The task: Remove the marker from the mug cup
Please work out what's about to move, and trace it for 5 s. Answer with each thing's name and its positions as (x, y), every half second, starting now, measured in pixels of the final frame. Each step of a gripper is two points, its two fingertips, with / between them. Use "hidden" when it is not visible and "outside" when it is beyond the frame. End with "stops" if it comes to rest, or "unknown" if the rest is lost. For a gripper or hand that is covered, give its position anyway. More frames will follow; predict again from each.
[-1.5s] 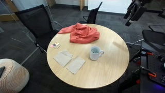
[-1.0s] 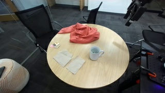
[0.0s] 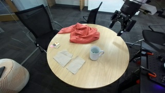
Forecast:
gripper: (110, 28)/(118, 35) (106, 31)/(115, 38) (106, 31)/(115, 38) (106, 33)/(115, 40) (103, 36)/(113, 42) (100, 38)/(110, 43) (100, 38)/(110, 44) (96, 42)/(106, 47) (92, 43)/(101, 47) (94, 46)/(98, 48) (94, 47)/(97, 49)

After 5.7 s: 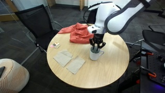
green marker: (94, 53) (94, 53) hidden (93, 51) (95, 43) (99, 34) (104, 30) (109, 34) (110, 38) (110, 40) (109, 42)
gripper: (93, 49)/(97, 51) (93, 52)/(96, 53) (92, 53)/(94, 54) (92, 51)/(93, 51) (91, 42)/(92, 43) (94, 30)/(95, 31) (103, 28)/(104, 28) (108, 34)/(109, 35) (109, 39)/(110, 40) (109, 39)/(110, 40) (107, 37)/(111, 40)

